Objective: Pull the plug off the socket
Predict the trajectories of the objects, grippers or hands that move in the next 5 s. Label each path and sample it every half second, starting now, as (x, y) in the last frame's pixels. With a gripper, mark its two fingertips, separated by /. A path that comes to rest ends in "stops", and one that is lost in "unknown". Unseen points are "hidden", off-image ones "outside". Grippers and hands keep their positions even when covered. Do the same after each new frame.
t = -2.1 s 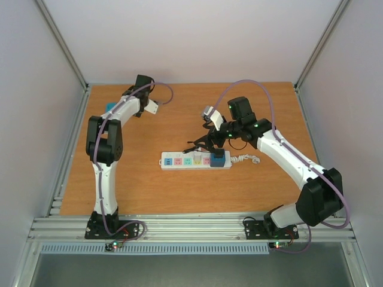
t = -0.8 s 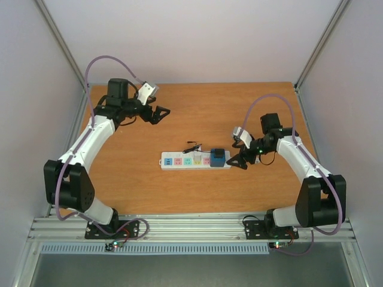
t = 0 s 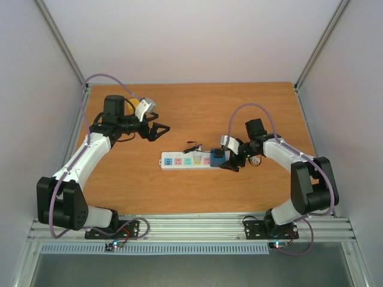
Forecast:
white power strip: (196, 160) (191, 161) (183, 160) (174, 152) (173, 148) (171, 146) stops
small white charger plug: (197, 155) (193, 155) (185, 155) (176, 147) (173, 143) (173, 141) (172, 140) (172, 139) (172, 139) (165, 138) (146, 135)
black adapter with cable: (219, 153) (214, 154) (205, 155) (193, 149) (190, 147) (188, 145) (187, 145) stops
dark blue cube plug: (218, 159) (213, 160) (204, 160) (193, 155) (191, 153) (189, 151) stops
robot's left gripper: (159, 115)/(170, 128) (154, 117)/(167, 127) (150, 127)/(163, 137) (158, 142)/(166, 151) (167, 144)/(174, 151) (170, 138)/(177, 144) (170, 138)/(176, 142) (170, 138)/(174, 141) (171, 137)/(176, 141) (164, 140)/(169, 144) (143, 140)/(148, 143)
robot's right gripper: (222, 165)/(220, 146) (217, 163)/(215, 150) (205, 165)/(204, 151) (193, 159)/(195, 146) (190, 158)/(193, 144) (187, 156)/(190, 143) stops

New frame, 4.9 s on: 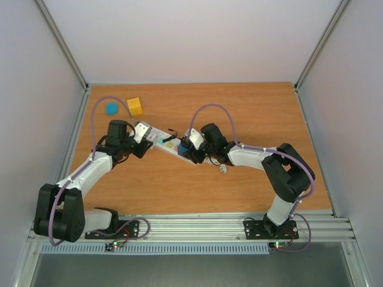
small white charger plug: (151, 137) (126, 126) hidden hidden hidden hidden (107, 130) stops
robot's left gripper: (147, 140)/(152, 143) (122, 128)/(128, 131) (107, 124)/(113, 127) (103, 126)/(107, 130) (102, 128)/(110, 135) (110, 121)/(127, 132) (160, 121)/(169, 137) (179, 132)/(179, 151) (186, 138)/(184, 150) (186, 137)/(186, 144) (187, 138)/(186, 144)
robot's right gripper: (184, 154)/(188, 142) (185, 162)/(191, 143) (186, 151)/(193, 131) (191, 123)/(202, 103) (193, 108)/(205, 90) (194, 104)/(207, 90) (198, 97)/(210, 85) (199, 108)/(211, 92) (209, 131)/(220, 116) (209, 150)/(216, 132) (207, 158)/(211, 139)

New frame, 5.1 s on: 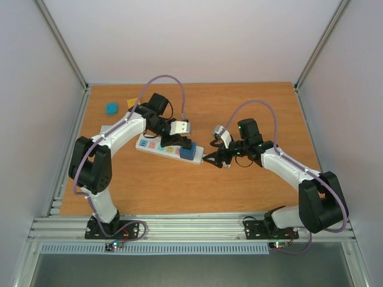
white power strip: (170, 149) (168, 155) (167, 157) (167, 158) (166, 159) stops
black adapter with cable: (187, 143) (186, 149) (186, 152) (186, 153) (185, 154) (184, 155) (184, 154) (175, 137) (166, 120) (154, 113) (136, 119)
dark blue cube plug: (188, 151) (186, 156) (187, 158) stops
robot's left gripper: (187, 139)/(186, 145) (185, 145)/(185, 150) (186, 147)/(185, 153) (185, 150)/(185, 159) (186, 151)/(185, 157) (185, 152)/(184, 157) (184, 152)/(184, 157) (182, 149)/(182, 155) (166, 116)/(168, 121) (150, 113)/(154, 114) (134, 119)/(137, 119)
robot's right gripper: (205, 160)/(208, 140) (194, 167)/(195, 145) (189, 165)/(189, 145) (187, 165)/(187, 149) stops

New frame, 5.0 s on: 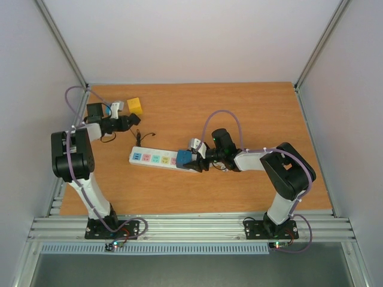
white power strip: (164, 160) (164, 160) (164, 160) (164, 160) (164, 160) (164, 160) (164, 160) (163, 162) (161, 166) (160, 167) (158, 168)
black adapter with cable: (135, 120) (130, 123) (127, 124) hidden hidden (127, 124) stops
dark blue cube plug: (184, 160) (184, 160) (184, 160) (184, 160) (184, 160) (184, 160) (184, 160) (183, 164) (181, 168) stops
robot's left gripper: (132, 120)/(136, 120) (125, 123)/(133, 122) (121, 113)/(134, 115) (147, 118)/(156, 127) (176, 139)/(177, 157) (186, 150)/(184, 166) (185, 151)/(183, 167) (183, 156)/(181, 169) (183, 160)/(179, 173) (182, 160)/(179, 173) (180, 161)/(177, 175)
robot's right gripper: (185, 164)/(185, 150) (185, 164)/(185, 150) (186, 167)/(185, 148) (189, 168)/(188, 147) (192, 166)/(191, 144) (194, 169)/(193, 147) (189, 169)/(189, 147) (189, 176)/(188, 155) (187, 181)/(187, 160) stops

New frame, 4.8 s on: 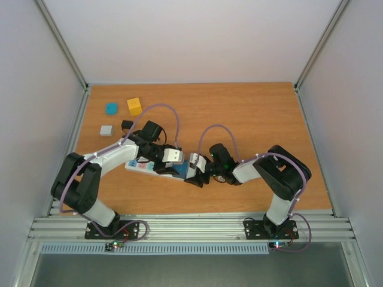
dark blue cube plug: (180, 169) (178, 169) (177, 169) (177, 168) (176, 164) (173, 160) (165, 153) (138, 150) (126, 149) stops
robot's left gripper: (181, 160)/(179, 173) (178, 161)/(176, 174) (178, 161)/(176, 175) (177, 160)/(176, 174) (177, 155)/(176, 168) (172, 151)/(172, 165) (162, 144)/(164, 157) (133, 142)/(138, 152) (120, 143)/(127, 150) stops
robot's right gripper: (186, 180)/(186, 161) (185, 181)/(183, 162) (184, 181)/(183, 162) (184, 180)/(183, 162) (184, 179)/(184, 160) (184, 178)/(184, 160) (184, 178)/(184, 160) (184, 178)/(184, 160) (184, 180)/(183, 159) (174, 179)/(172, 158) (163, 175)/(160, 157)

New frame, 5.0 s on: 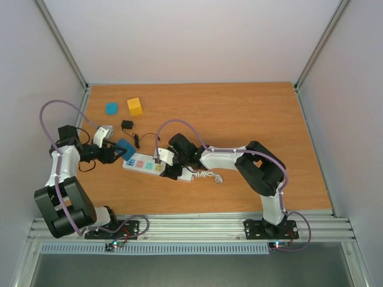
white power strip: (157, 167) (163, 164) (165, 163) (165, 163) (166, 164) (166, 164) (166, 163) (174, 161) (208, 147) (242, 135) (263, 133)
dark blue cube plug: (125, 149) (126, 152) (126, 152) (123, 152) (115, 151) (111, 150) stops
robot's left gripper: (118, 144)/(126, 150) (119, 147)/(126, 152) (119, 148)/(126, 151) (116, 149)/(124, 150) (105, 147)/(118, 147) (98, 141)/(115, 142) (99, 135)/(117, 140) (107, 129)/(124, 135) (109, 125)/(127, 131) (112, 121)/(130, 127) (111, 120)/(129, 125)
robot's right gripper: (163, 175)/(160, 157) (179, 166)/(177, 151) (187, 166)/(185, 148) (189, 168)/(186, 148) (188, 169)/(185, 149) (175, 171)/(171, 150) (169, 171)/(162, 152) (177, 169)/(172, 153) (209, 154)/(211, 138) (236, 140)/(245, 127) (261, 133)/(275, 126)

